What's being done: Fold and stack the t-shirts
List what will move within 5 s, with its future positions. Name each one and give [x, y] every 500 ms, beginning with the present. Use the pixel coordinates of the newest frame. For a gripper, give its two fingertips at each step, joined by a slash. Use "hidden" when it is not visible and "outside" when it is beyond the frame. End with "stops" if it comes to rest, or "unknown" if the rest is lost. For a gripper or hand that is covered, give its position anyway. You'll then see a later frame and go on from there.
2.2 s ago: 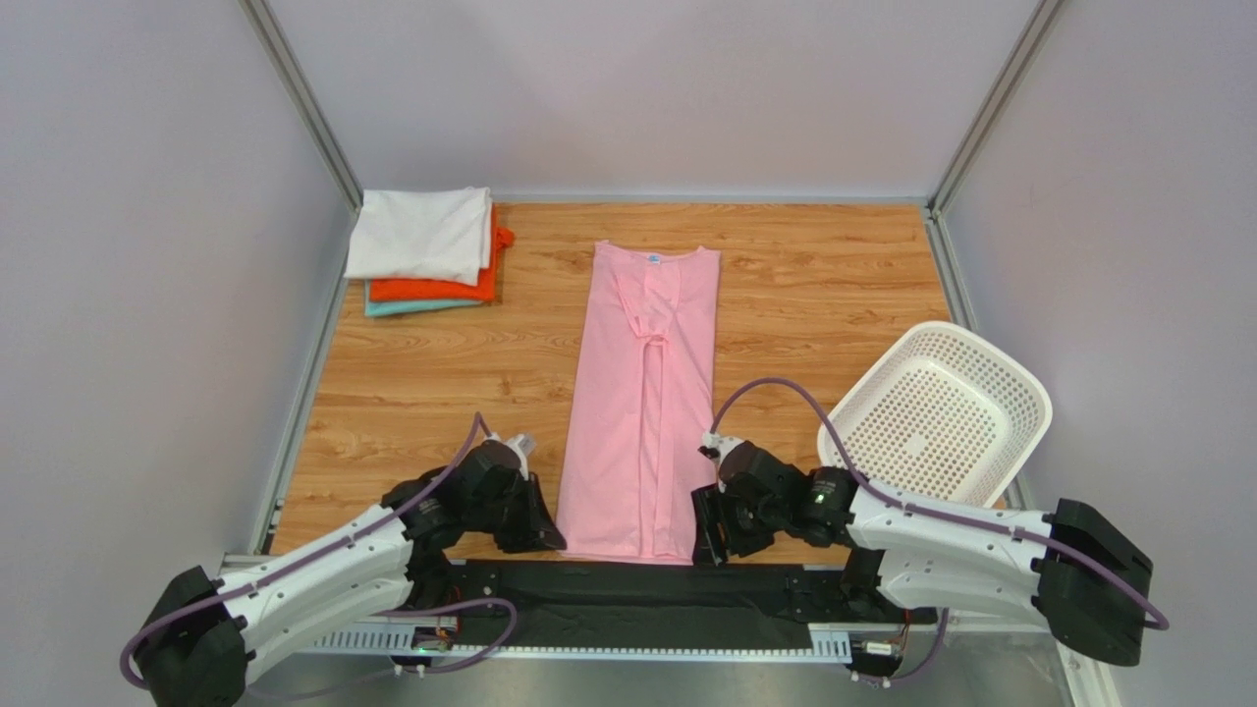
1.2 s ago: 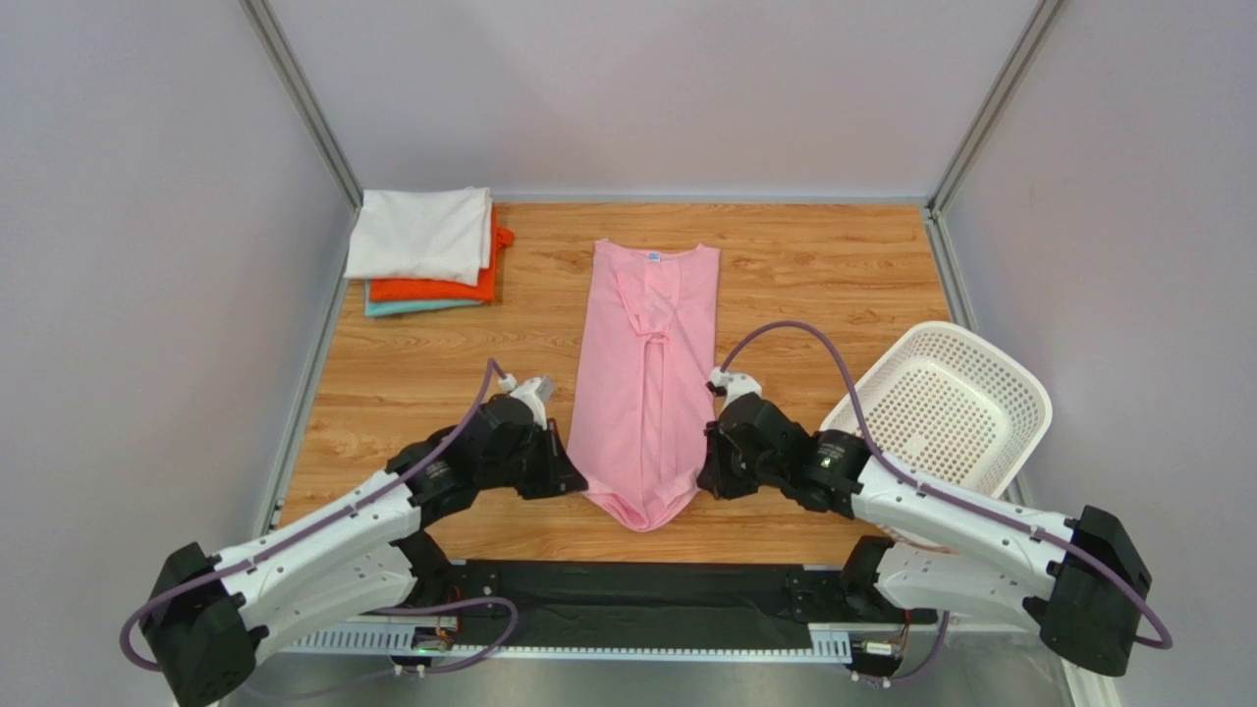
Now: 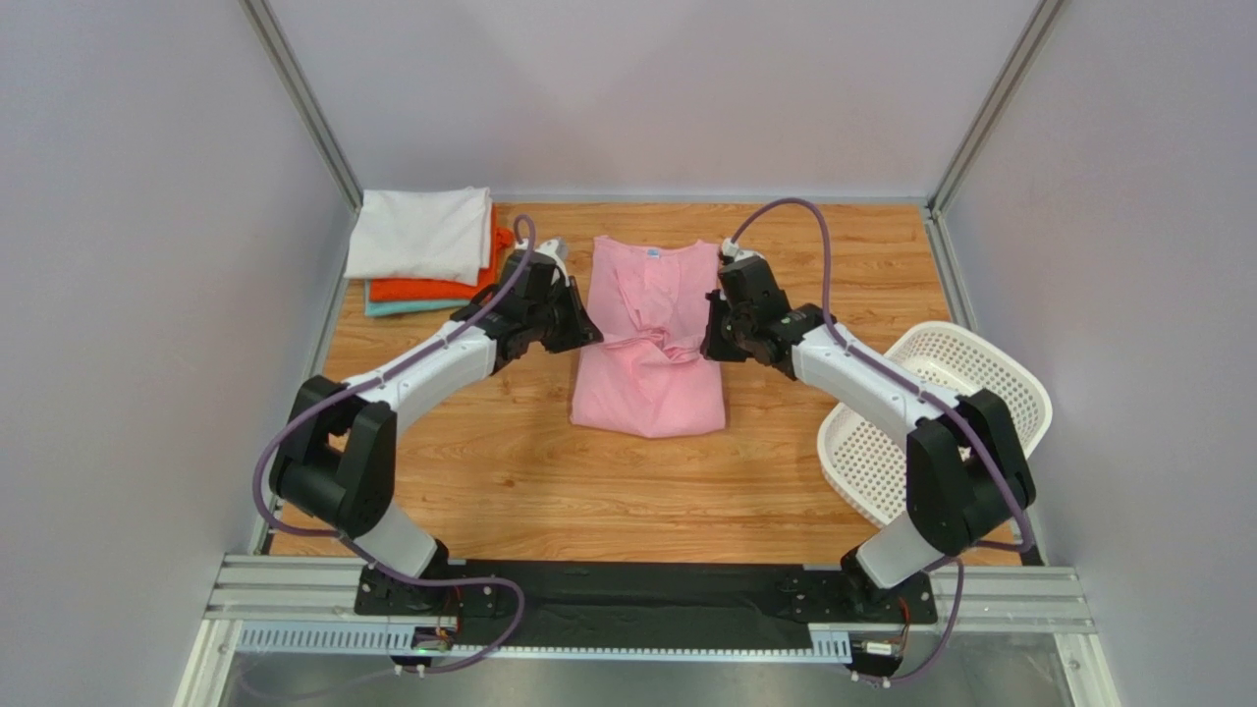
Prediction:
robot's left gripper: [601, 336]/[601, 336] [596, 334]/[596, 334] [591, 336]/[599, 333] [576, 323]/[616, 310] [604, 361]/[642, 354] [606, 390]/[644, 380] [596, 390]/[636, 380] [559, 418]/[601, 409] [559, 427]/[583, 420] [584, 416]/[584, 416] [575, 428]/[575, 428]
robot's right gripper: [706, 348]/[706, 348] [709, 340]/[710, 340] [714, 341]/[718, 341] [685, 324]/[734, 331] [659, 346]/[706, 351] [656, 321]/[702, 328] [661, 313]/[706, 320] [699, 372]/[747, 382] [709, 406]/[733, 410] [715, 421]/[721, 422] [711, 436]/[711, 436]

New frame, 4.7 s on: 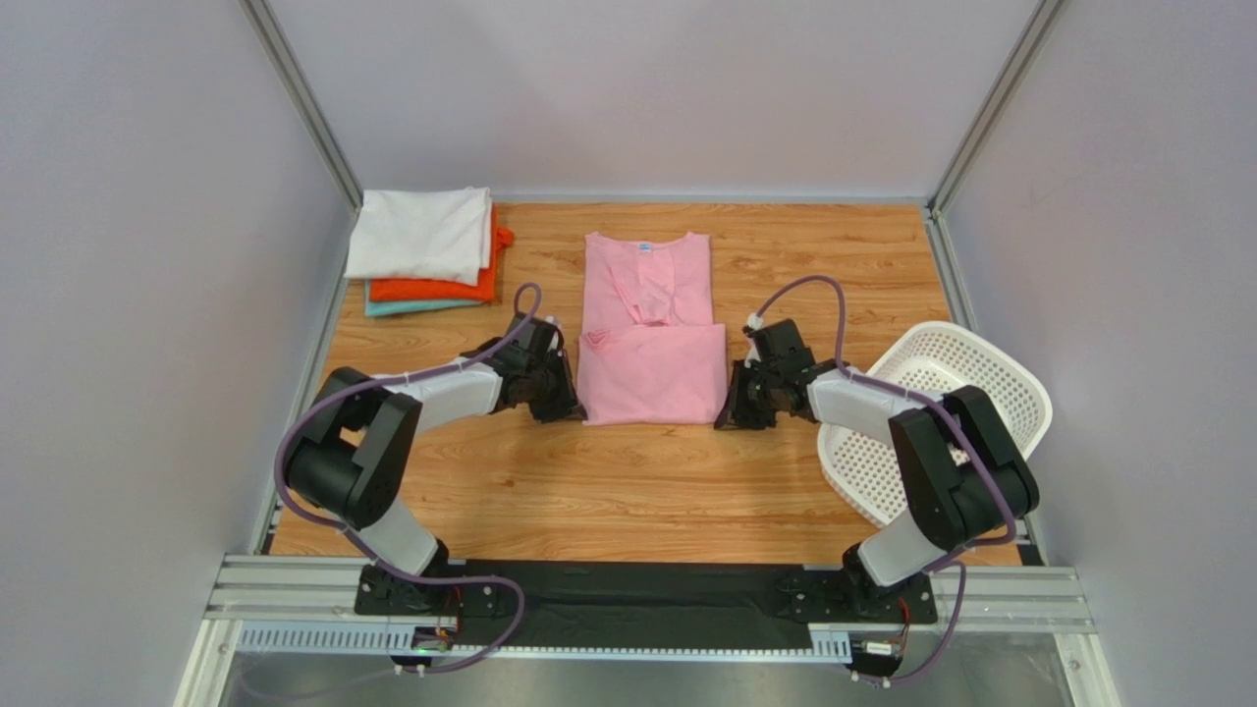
pink t-shirt: [650, 330] [636, 357] [627, 406] [618, 411] [615, 402] [619, 385] [628, 358] [637, 334] [640, 326] [639, 369] [638, 415]
robot's left gripper: [585, 416]/[585, 416] [566, 425]/[566, 425] [544, 433]/[544, 433] [521, 422]/[521, 422] [520, 377]/[520, 377] [537, 345]/[537, 345] [555, 306]/[555, 306] [593, 272]/[593, 272] [599, 287]/[599, 287] [594, 320]/[594, 320] [564, 374]/[564, 374]
robot's right gripper: [716, 425]/[717, 425] [710, 435]/[711, 435] [706, 468]/[706, 468] [682, 442]/[682, 442] [689, 401]/[689, 401] [698, 380]/[699, 380] [703, 337]/[703, 337] [704, 312]/[704, 312] [706, 310]/[707, 310] [698, 328]/[698, 328] [700, 370]/[701, 370]

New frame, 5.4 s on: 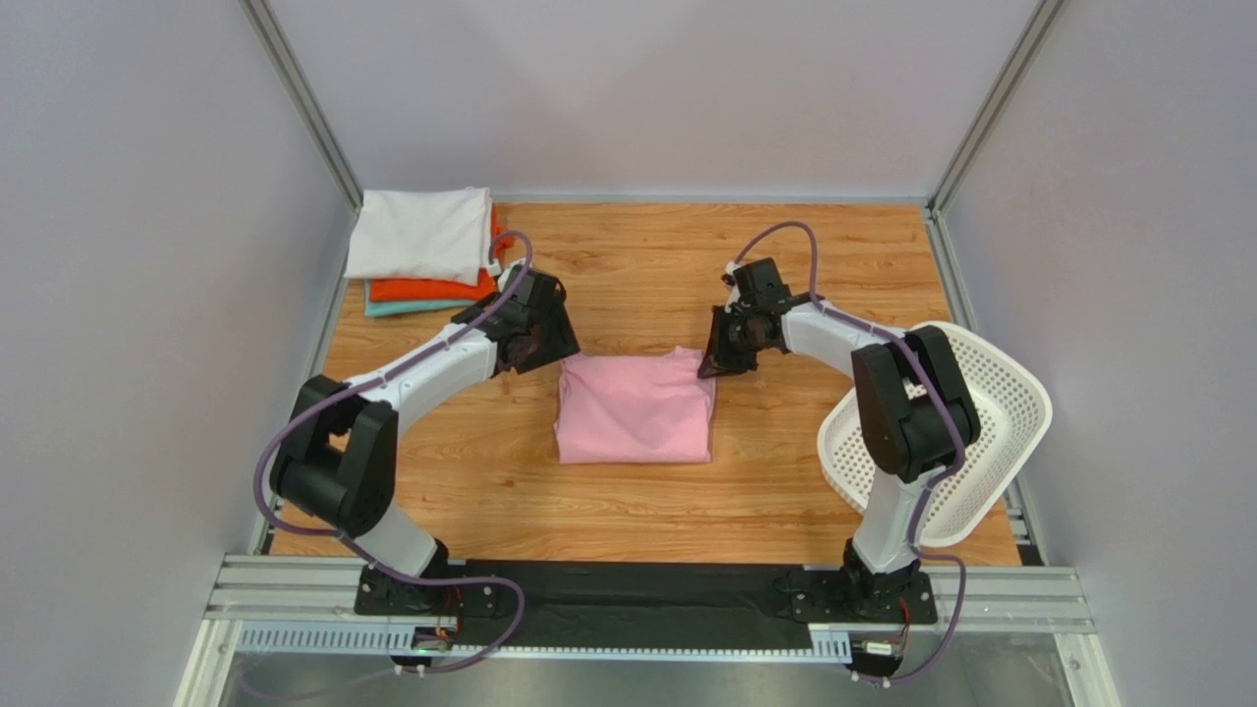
pink t-shirt: [636, 409] [636, 409] [636, 409] [638, 410] [638, 410] [639, 410] [642, 408] [623, 392] [563, 342] [513, 276] [482, 229]
robot's left gripper: [543, 359]/[574, 347] [559, 357]/[605, 344] [583, 404]/[625, 394] [563, 416]/[608, 406] [536, 407]/[585, 396] [551, 408]/[592, 400] [588, 392]/[600, 390] [572, 375]/[572, 375] [518, 303]/[518, 303] [478, 215]/[478, 215] [470, 182]/[470, 182]
robot's right gripper: [700, 372]/[704, 373] [673, 342]/[719, 348] [647, 419]/[689, 421] [654, 424]/[696, 427] [679, 391]/[726, 389] [714, 403]/[767, 403] [725, 406]/[778, 407] [738, 408]/[791, 411] [741, 408]/[795, 412] stops

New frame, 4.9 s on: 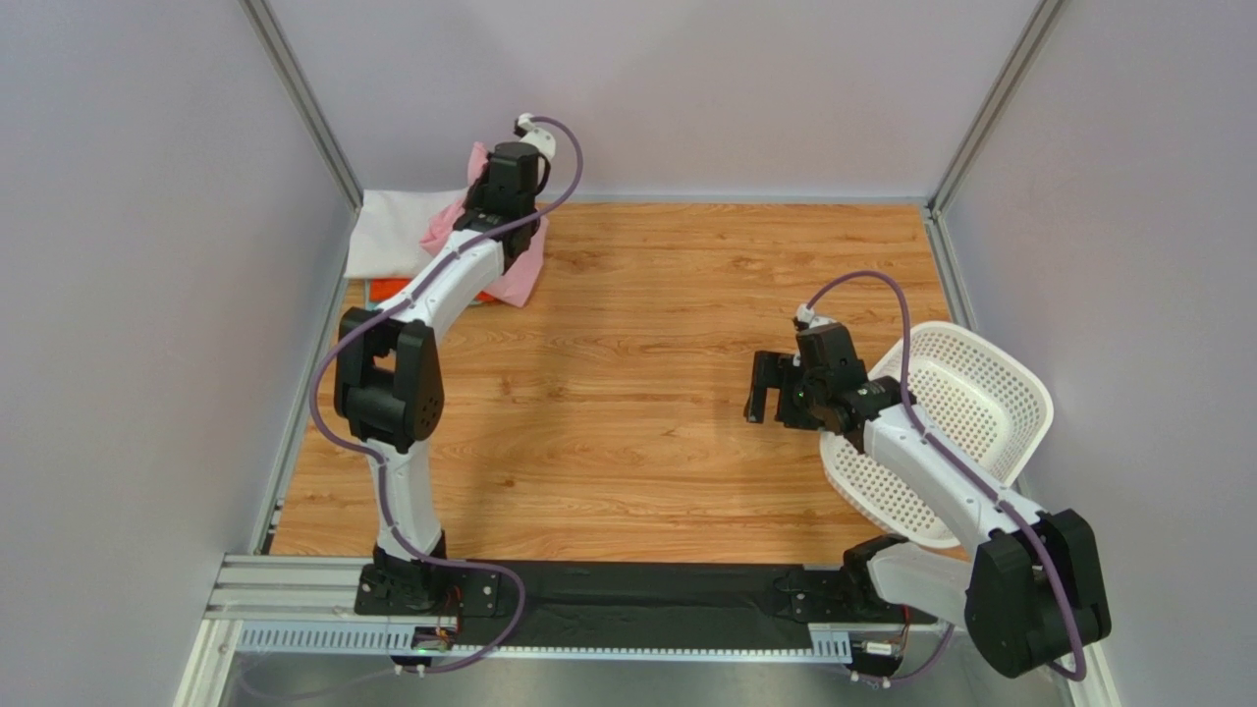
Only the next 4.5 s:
pink t-shirt: [485, 234] [471, 216] [452, 202] [432, 215] [421, 227] stops
robot's left gripper: [473, 191]/[473, 191] [460, 174]/[460, 174] [433, 157]/[433, 157] [405, 178]/[405, 178] [374, 196]/[374, 196] [330, 205]/[380, 214] [379, 163]/[438, 161] [474, 260]/[528, 250] [470, 401]/[524, 392] [453, 407]/[507, 395]

